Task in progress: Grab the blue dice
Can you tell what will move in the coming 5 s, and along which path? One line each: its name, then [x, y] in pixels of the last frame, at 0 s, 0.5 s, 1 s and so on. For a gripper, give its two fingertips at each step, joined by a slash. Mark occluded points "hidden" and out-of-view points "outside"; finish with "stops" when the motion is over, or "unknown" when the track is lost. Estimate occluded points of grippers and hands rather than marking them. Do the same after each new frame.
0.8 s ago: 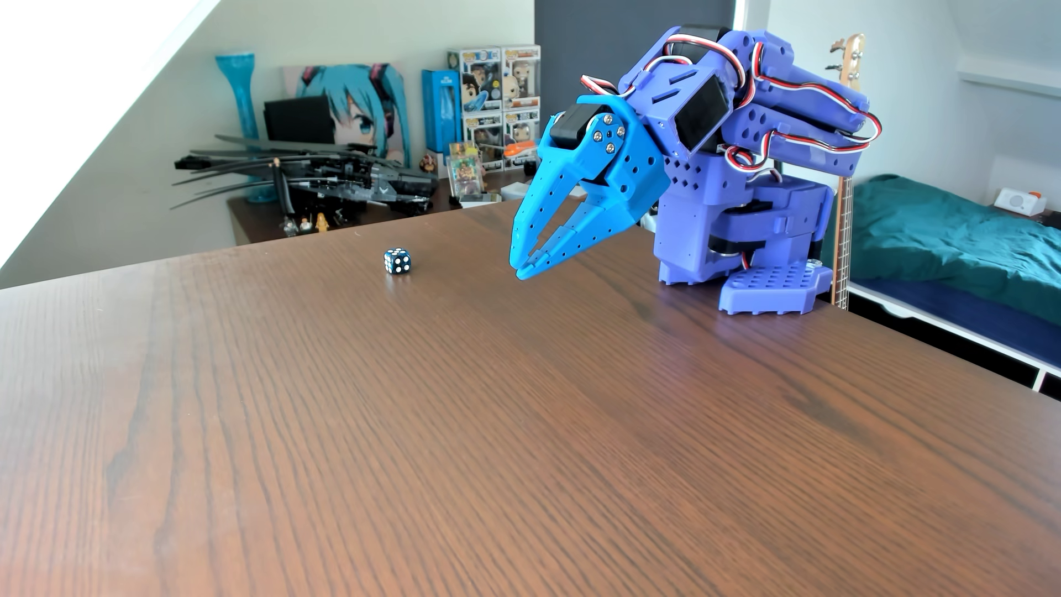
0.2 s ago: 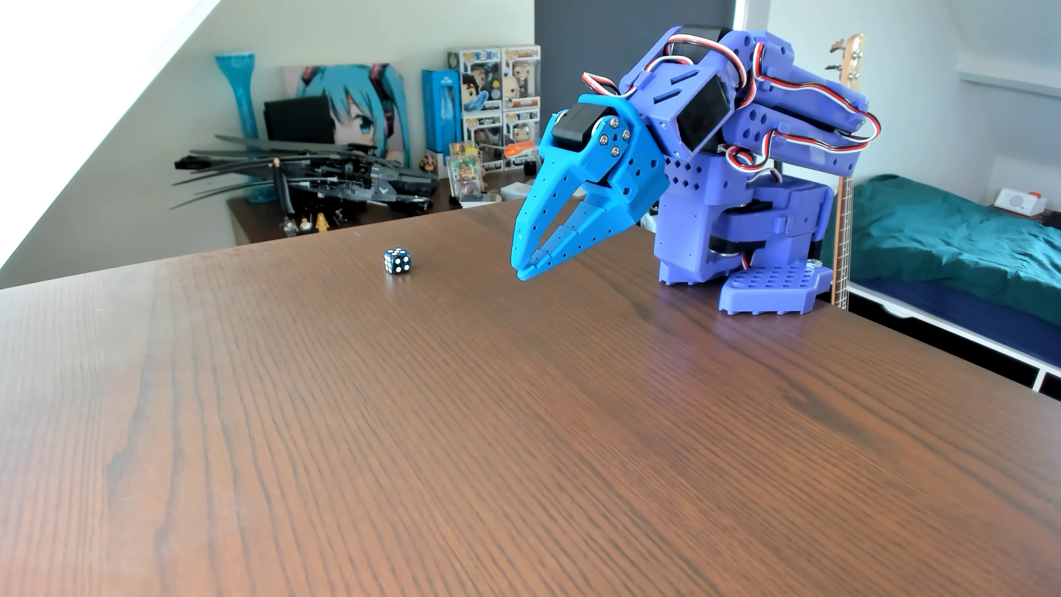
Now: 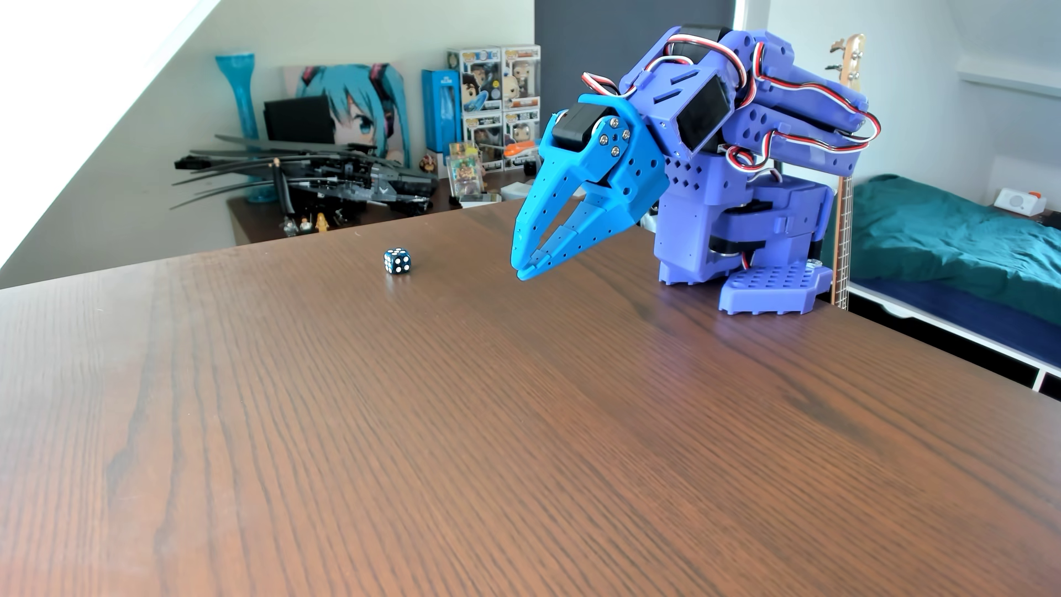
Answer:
blue dice with white pips: [398, 260] [398, 260] [398, 260] [398, 260] [398, 260] [398, 260] [398, 260] [429, 259] [424, 194] [431, 97] [499, 95]
blue robot gripper: [516, 267]/[524, 277] [506, 53]/[516, 65] [414, 168]/[424, 172] [413, 208]/[425, 210] [400, 240]/[462, 238] [384, 254]/[465, 252] [368, 262]/[458, 262] [413, 266]/[452, 264] [405, 203]/[440, 203] [406, 104]/[445, 111] [471, 91]/[506, 109]

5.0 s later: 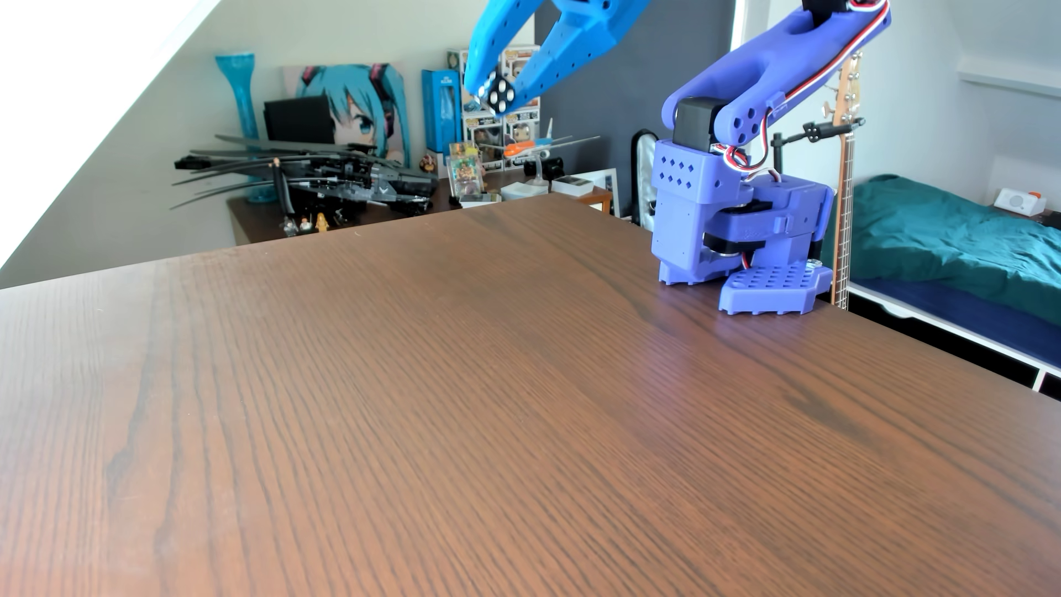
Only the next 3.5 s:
blue dice with white pips: [499, 95] [457, 195] [414, 295] [121, 570] [78, 590] stops
blue robot gripper: [471, 91]/[506, 109] [459, 51]/[500, 90] [448, 10]/[494, 71] [453, 55]/[504, 108] [554, 7]/[557, 17] [545, 109]/[549, 119] [536, 212]/[542, 222] [530, 274]/[537, 284]

